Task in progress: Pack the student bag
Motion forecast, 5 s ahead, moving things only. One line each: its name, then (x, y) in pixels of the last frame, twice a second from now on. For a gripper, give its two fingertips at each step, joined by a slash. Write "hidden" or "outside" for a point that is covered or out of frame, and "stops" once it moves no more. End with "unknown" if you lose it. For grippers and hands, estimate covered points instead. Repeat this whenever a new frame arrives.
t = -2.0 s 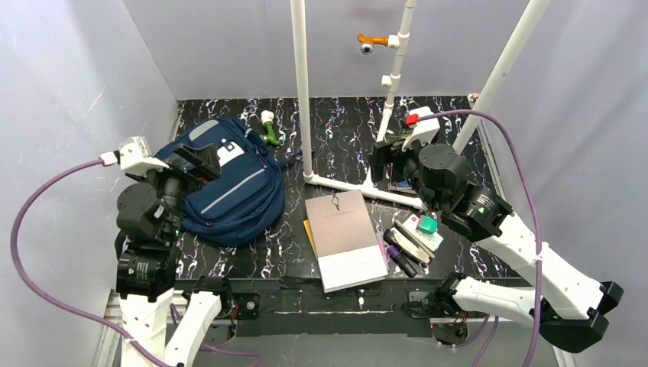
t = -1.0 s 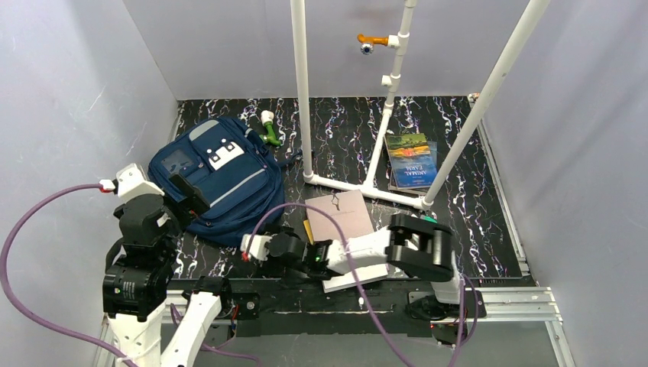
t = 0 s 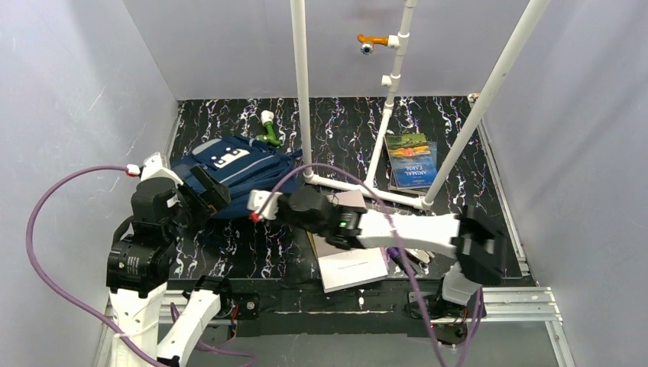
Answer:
navy blue backpack: (231, 181) (260, 205) (261, 199) (265, 193) (270, 190) stops
left gripper: (196, 168)/(225, 202) (228, 165)/(252, 199) (222, 184)/(249, 216) (227, 185)/(246, 220) (239, 187)/(245, 222) (246, 200)/(246, 232) (248, 201)/(244, 232) (246, 190)/(241, 223) (242, 197)/(235, 228) (237, 186)/(233, 210) (235, 191)/(232, 213)
right gripper: (273, 203)/(271, 213) (330, 204)/(330, 213) (330, 187)/(331, 197) (332, 165)/(334, 176) (335, 151)/(337, 162) (336, 150)/(338, 161) (336, 150)/(338, 161) (336, 150)/(338, 161) (339, 145)/(341, 157) (345, 137)/(348, 163) (332, 156)/(338, 186)

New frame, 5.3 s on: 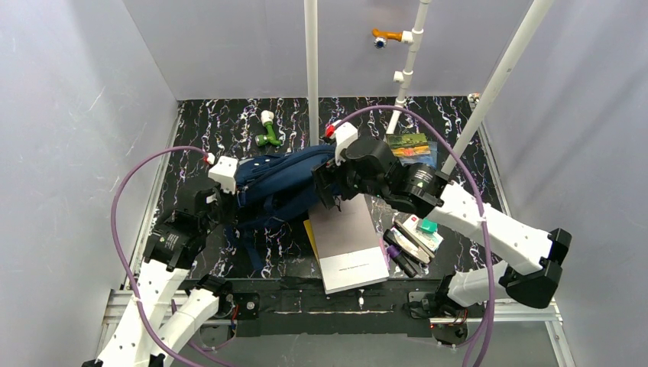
navy blue backpack: (265, 190) (246, 194) (238, 192) (239, 189) (239, 190) (238, 192) (237, 194) (239, 197) (241, 197) (245, 200) (248, 204)
left gripper: (235, 199)/(232, 221) (215, 207)/(217, 227) (219, 208)/(222, 226) (234, 207)/(236, 225) (236, 210)/(238, 227) (235, 211)/(237, 229) (233, 213)/(235, 231) (235, 210)/(235, 231) (232, 212)/(233, 231) (240, 212)/(236, 233) (267, 200)/(260, 226)
right gripper: (318, 174)/(328, 205) (319, 163)/(323, 195) (316, 166)/(321, 198) (292, 176)/(298, 208) (272, 181)/(272, 210) (272, 185)/(275, 208) (272, 188)/(277, 207) (284, 193)/(291, 205) (294, 190)/(299, 198) (301, 186)/(304, 190) (297, 187)/(300, 191)

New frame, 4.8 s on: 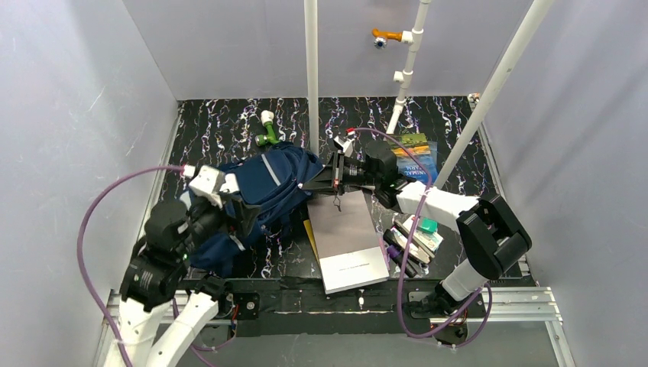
left gripper: (254, 208)/(243, 235) (279, 193)/(274, 216) (280, 196)/(269, 215) (274, 220)/(265, 231) (273, 229)/(266, 236) (273, 230)/(267, 237) (272, 231)/(266, 238) (280, 223)/(274, 231) (288, 215)/(281, 224) (293, 211)/(286, 220) (277, 213)/(269, 223)
right gripper: (300, 185)/(303, 189) (294, 187)/(298, 192) (298, 179)/(301, 183) (318, 171)/(323, 179) (307, 197)/(318, 214) (315, 205)/(325, 218) (312, 201)/(321, 211) (309, 205)/(317, 214) (305, 209)/(313, 217) (304, 211)/(311, 219) (299, 199)/(307, 206)

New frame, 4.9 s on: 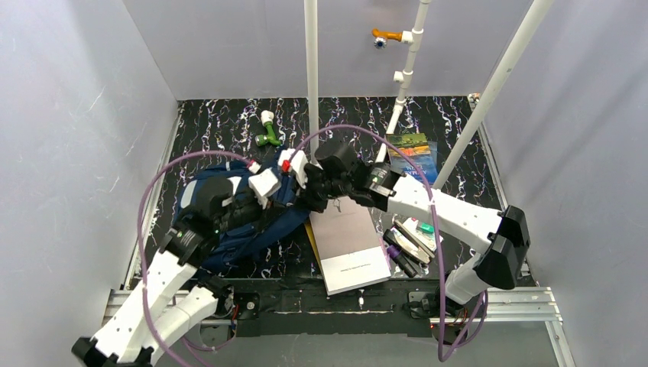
navy blue backpack: (243, 214) (243, 214) (246, 217) (251, 223) (252, 227) (251, 227) (250, 227) (244, 227) (238, 230) stops
left gripper: (281, 209)/(273, 219) (265, 222)/(258, 234) (241, 239)/(234, 249) (262, 229)/(249, 248) (288, 217)/(275, 241) (307, 211)/(298, 234) (311, 215)/(305, 231) (298, 223)/(291, 239) (272, 231)/(263, 246) (256, 237)/(247, 251) (249, 238)/(241, 251)
right gripper: (300, 202)/(308, 209) (297, 192)/(304, 199) (302, 185)/(308, 189) (298, 179)/(308, 185) (299, 176)/(313, 184) (316, 173)/(327, 189) (343, 170)/(347, 196) (334, 173)/(340, 196) (315, 187)/(327, 202) (299, 195)/(310, 210) (286, 193)/(298, 215)

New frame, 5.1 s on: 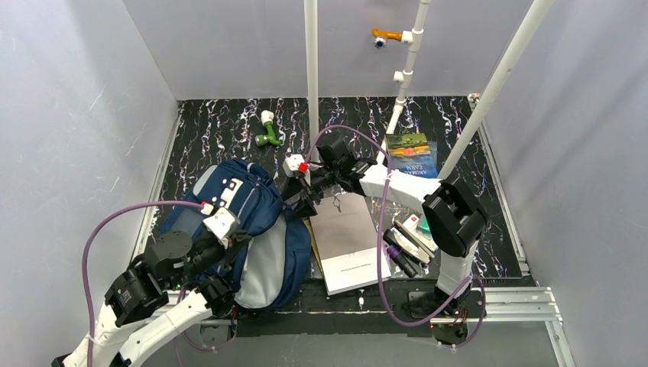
navy blue backpack: (237, 233) (236, 233) (237, 233) (235, 231) (216, 203) stops
large grey and white book: (349, 242) (349, 242) (349, 242) (349, 242) (350, 239) (350, 239) (350, 239) (349, 237) (341, 224) (337, 226) (330, 226)
left gripper: (248, 238)/(240, 250) (248, 238)/(240, 250) (249, 235)/(240, 249) (252, 222)/(243, 242) (262, 190)/(255, 203) (292, 211)/(280, 229) (305, 216)/(300, 233) (317, 220)/(319, 235) (311, 208)/(315, 217) (312, 205)/(315, 213) (303, 205)/(305, 215)
right gripper: (283, 193)/(296, 216) (281, 201)/(287, 207) (284, 189)/(290, 195) (284, 176)/(294, 187) (351, 159)/(353, 191) (369, 184)/(366, 217) (370, 188)/(364, 220) (370, 192)/(363, 222) (359, 178)/(352, 211) (350, 197)/(357, 229) (356, 177)/(348, 208)

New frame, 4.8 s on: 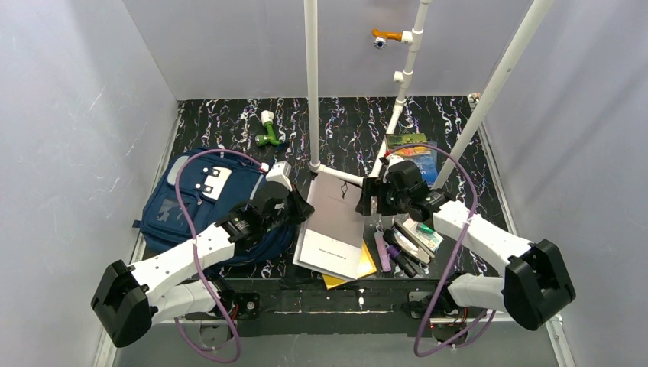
large grey and white book: (333, 226) (326, 225) (316, 222) (314, 224) (313, 219) (303, 206) (262, 166) (248, 132) (253, 137) (307, 176) (350, 189)
left gripper: (309, 204)/(311, 213) (295, 208)/(297, 218) (283, 197)/(294, 217) (283, 218)/(301, 238) (290, 224)/(301, 237) (290, 222)/(292, 228) (263, 193)/(258, 202) (256, 160)/(252, 174) (256, 162)/(253, 177) (243, 181)/(254, 208) (272, 192)/(276, 222)
right gripper: (366, 181)/(359, 213) (344, 171)/(333, 201) (331, 165)/(319, 195) (330, 166)/(318, 196) (331, 164)/(319, 195) (335, 161)/(323, 192) (338, 159)/(327, 184) (285, 161)/(289, 177) (281, 149)/(292, 161) (327, 177)/(335, 183) (360, 186)/(368, 192)

